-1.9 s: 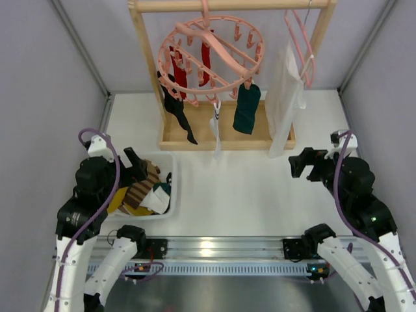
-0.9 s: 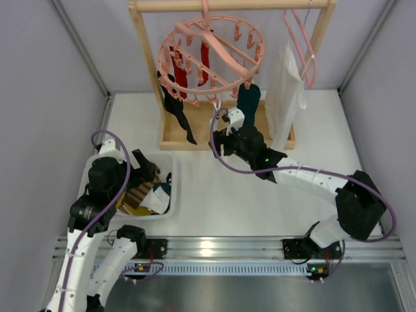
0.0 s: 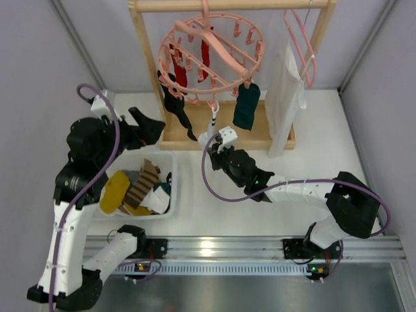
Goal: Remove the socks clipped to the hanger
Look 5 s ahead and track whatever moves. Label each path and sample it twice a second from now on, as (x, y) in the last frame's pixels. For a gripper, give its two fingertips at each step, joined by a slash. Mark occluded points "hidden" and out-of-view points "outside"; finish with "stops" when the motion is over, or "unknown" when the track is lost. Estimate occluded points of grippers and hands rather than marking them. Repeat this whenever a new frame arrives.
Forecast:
white sock with black stripes: (209, 127) (202, 133) (196, 136) (193, 138) (192, 138) (197, 164) (200, 181) (160, 180) (127, 189) (127, 191) (126, 192)
dark green sock: (246, 107) (239, 114) (238, 116) (238, 116) (238, 115) (234, 116) (250, 110) (246, 105) (253, 107) (247, 104) (247, 104)
black sock with white stripes: (174, 101) hidden (172, 104) (172, 104) (172, 105) (171, 104) (178, 114) (175, 111) (172, 106) stops
black sock with white stripes: (181, 111) hidden (172, 88) (171, 90) (171, 91) (168, 90) (181, 114) stops
red patterned sock: (179, 70) hidden (189, 68) (188, 68) (189, 68) (189, 67) (183, 75) (176, 74) (179, 78) (175, 73) (176, 73)
red patterned sock: (205, 57) (214, 56) (219, 57) (220, 56) (220, 56) (217, 52) (210, 61) (201, 61) stops
robot's left gripper: (142, 127)/(163, 123) (176, 97)/(205, 99) (178, 102)/(206, 105) (180, 101)/(203, 103) (184, 98)/(199, 99) (191, 96)/(197, 97) (168, 108)/(197, 109) (97, 138)/(126, 129) (93, 148)/(121, 137) (112, 153)/(140, 146) (127, 155)/(154, 152)
robot's right gripper: (207, 148)/(207, 148) (199, 156)/(200, 156) (195, 156)/(196, 156) (192, 157)/(193, 157) (191, 158)/(192, 157) (191, 159)/(192, 159) (203, 175)/(204, 175) (162, 176)/(162, 175) (127, 188)/(136, 169) (214, 153)/(233, 140) (253, 136)/(273, 130)

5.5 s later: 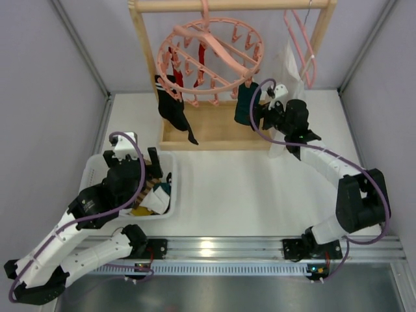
dark green sock: (247, 104) (245, 109) (229, 123) (212, 139) (198, 142) (193, 140) (189, 141) (188, 158) (199, 173) (198, 183) (163, 184)
black sock with white stripes: (171, 105) (171, 105) (170, 109) (171, 95) (172, 93) (172, 94) (172, 92) (170, 90) (169, 98) (168, 105) (166, 108)
black sock with white stripes: (182, 115) (182, 117) (172, 114) (183, 80) (183, 72) (177, 72) (184, 73) (181, 70) (182, 77) (182, 83) (179, 86)
red patterned sock: (177, 73) (178, 76) (179, 72) (208, 62) (216, 62) (208, 66) (215, 67) (212, 63) (210, 67) (207, 70) (203, 71)
red patterned sock: (201, 61) (203, 62) (205, 62) (236, 64) (244, 67) (239, 66) (246, 73) (240, 68) (239, 71) (238, 72) (235, 70)
robot's left gripper: (130, 159)/(158, 157) (132, 155)/(159, 153) (157, 114)/(186, 112) (180, 102)/(212, 102) (172, 100)/(202, 100) (177, 100)/(202, 101) (184, 100)/(203, 101) (189, 98)/(196, 99) (179, 105)/(203, 107) (125, 132)/(156, 128) (101, 146)/(130, 135)
robot's right gripper: (246, 116)/(260, 110) (242, 116)/(242, 116) (222, 134)/(222, 134) (206, 152)/(207, 152) (196, 151)/(196, 150) (190, 151)/(191, 151) (185, 152)/(185, 151) (186, 156)/(186, 156) (214, 177)/(214, 176) (195, 179)/(195, 178) (145, 174)/(145, 173)

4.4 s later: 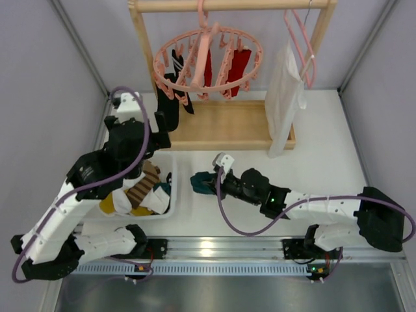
dark green sock: (203, 183) (168, 183) (145, 185) stops
black sock with white stripes: (168, 104) (167, 108) (166, 111) (168, 112) (170, 113) (169, 112) (167, 112) (188, 118) (210, 125) (232, 127) (248, 127)
black sock with white stripes: (182, 83) (180, 86) (178, 88) (177, 89) (176, 90) (177, 88) (176, 92) (176, 101) (176, 112) (187, 118) (202, 124)
red patterned sock: (207, 70) (203, 71) (200, 71) (197, 70) (195, 68) (196, 68) (193, 69) (184, 71) (175, 72) (172, 93) (174, 114)
red patterned sock: (238, 72) (236, 71) (233, 68) (230, 66) (227, 64) (227, 62) (226, 64) (213, 65) (199, 67) (181, 81) (167, 96)
robot's left gripper: (133, 129)/(164, 126) (101, 146)/(130, 135) (98, 149)/(126, 136) (136, 147)/(164, 142) (156, 127)/(180, 124) (162, 120)/(181, 119) (171, 116)/(171, 116) (184, 127)/(184, 127) (214, 135)/(214, 135) (242, 135)/(242, 135) (249, 133)/(249, 133)
robot's right gripper: (202, 180)/(202, 179) (149, 174)/(149, 173) (155, 191)/(163, 176) (208, 175)/(222, 160) (238, 182)/(254, 164) (241, 194)/(254, 173) (240, 196)/(251, 175) (243, 196)/(255, 174) (278, 158)/(298, 148) (259, 102)/(287, 94) (224, 100)/(245, 88)

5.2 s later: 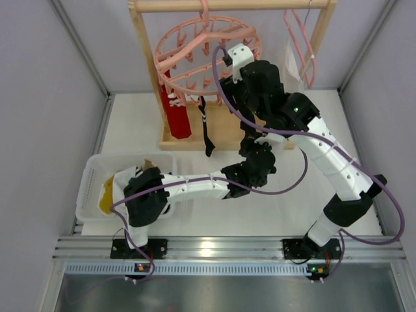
round pink clip hanger: (208, 57) (210, 55) (209, 54) (210, 54) (220, 53) (224, 53) (222, 56) (222, 56) (223, 56) (225, 54) (223, 57)
black sock with white stripes: (248, 127) (250, 127) (253, 128) (253, 132) (242, 145) (190, 148) (143, 159) (120, 176) (103, 190) (104, 193) (104, 193)
black sock with white stripes: (205, 127) (195, 126) (199, 126) (203, 126) (210, 125) (223, 126) (211, 129) (209, 128) (207, 127) (217, 125) (210, 125)
red patterned sock: (177, 114) (172, 107) (176, 111) (173, 112) (184, 109) (197, 110) (178, 123) (180, 119) (185, 116) (187, 111) (185, 112)
red patterned sock: (167, 97) (169, 90) (171, 93) (169, 96) (180, 97) (190, 97) (171, 101) (173, 101) (177, 97) (183, 93) (181, 96)
robot's left gripper: (249, 133)/(249, 133) (251, 133)/(251, 133) (255, 132)/(255, 132) (256, 130)/(256, 130) (247, 145)/(247, 145) (194, 150)/(194, 150) (139, 158)/(139, 158) (114, 180)/(132, 162) (153, 151)/(175, 143) (200, 137)/(222, 143) (208, 128)/(216, 130)
robot's right gripper: (228, 96)/(247, 85) (231, 95)/(243, 87) (231, 95)/(243, 88) (237, 92)/(241, 89) (251, 89)/(255, 86) (246, 95)/(263, 87) (250, 113)/(273, 101) (254, 124)/(277, 112) (261, 140)/(284, 128) (268, 143)/(291, 132) (262, 145)/(282, 133)

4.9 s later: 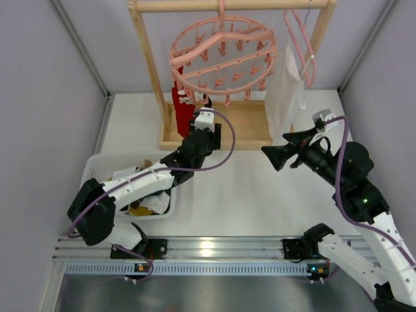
black sock with white stripes: (209, 125) (215, 126) (231, 127) (241, 128) (243, 128) (243, 128) (244, 128) (244, 127) (239, 137) (205, 150) (153, 157)
red patterned sock: (185, 113) (186, 108) (186, 117) (203, 119) (204, 124) (206, 121) (200, 123) (202, 121) (202, 119) (212, 120) (212, 126)
red patterned sock: (180, 96) (183, 93) (180, 99) (182, 101) (181, 105) (182, 102) (178, 101) (179, 100) (179, 99) (186, 105) (183, 112)
robot's left gripper: (205, 128)/(219, 131) (214, 127)/(214, 127) (235, 127)/(235, 127) (244, 130)/(244, 130) (245, 131)/(245, 131) (245, 131)/(245, 131) (245, 131)/(245, 131) (246, 132)/(246, 132) (237, 139)/(237, 139) (200, 144)/(200, 144) (139, 143)/(139, 143)
robot's right gripper: (263, 146)/(283, 134) (258, 130)/(277, 120) (244, 88)/(264, 78) (223, 112)/(240, 100) (223, 109)/(236, 99) (235, 103)/(250, 93) (230, 106)/(244, 97) (233, 99)/(238, 96) (233, 99)/(237, 96) (234, 108)/(256, 95) (248, 125)/(271, 112)

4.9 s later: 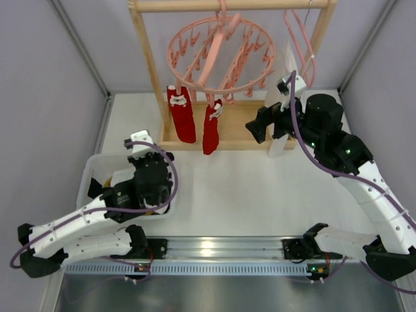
black sock with white stripes: (155, 156) (140, 162) (127, 168) (128, 169) hidden (129, 170) stops
red patterned sock: (211, 127) (218, 120) (206, 125) (208, 123) (204, 123) (208, 121) (211, 124) (228, 124) (244, 125) (256, 127) (257, 127)
red patterned sock: (182, 114) (188, 103) (179, 110) (183, 104) (180, 107) (183, 102) (178, 107) (183, 109) (197, 119) (206, 123) (209, 119)
robot's left gripper: (148, 143)/(148, 143) (126, 147)/(126, 147) (114, 171)/(120, 163) (113, 167)/(129, 149) (176, 134)/(195, 136) (190, 128)/(207, 133) (213, 132)/(214, 132) (234, 134)/(234, 134) (250, 137)/(250, 137) (258, 136)/(258, 136) (259, 136)/(259, 136)
robot's right gripper: (247, 124)/(270, 111) (247, 129)/(270, 116) (246, 134)/(268, 121) (248, 135)/(269, 123) (256, 138)/(278, 126) (253, 152)/(271, 136) (251, 144)/(269, 131) (251, 131)/(268, 117) (243, 113)/(268, 106) (240, 106)/(264, 98) (241, 103)/(260, 94)

